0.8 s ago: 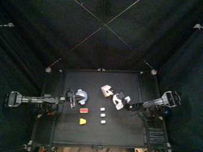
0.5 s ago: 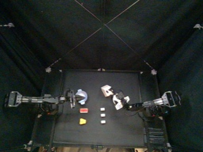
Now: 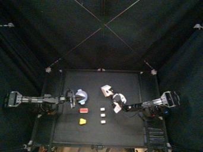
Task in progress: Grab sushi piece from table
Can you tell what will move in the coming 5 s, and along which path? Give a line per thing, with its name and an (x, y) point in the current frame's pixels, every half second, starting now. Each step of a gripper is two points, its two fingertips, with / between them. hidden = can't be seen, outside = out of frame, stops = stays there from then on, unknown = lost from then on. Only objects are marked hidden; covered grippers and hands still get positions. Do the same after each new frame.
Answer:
robot's right gripper: (110, 107)/(113, 103) (105, 112)/(107, 106) (102, 113)/(103, 107) (101, 113)/(102, 107) (101, 112)/(103, 106) (99, 111)/(102, 105) (99, 110)/(104, 104) (99, 110)/(104, 105) stops

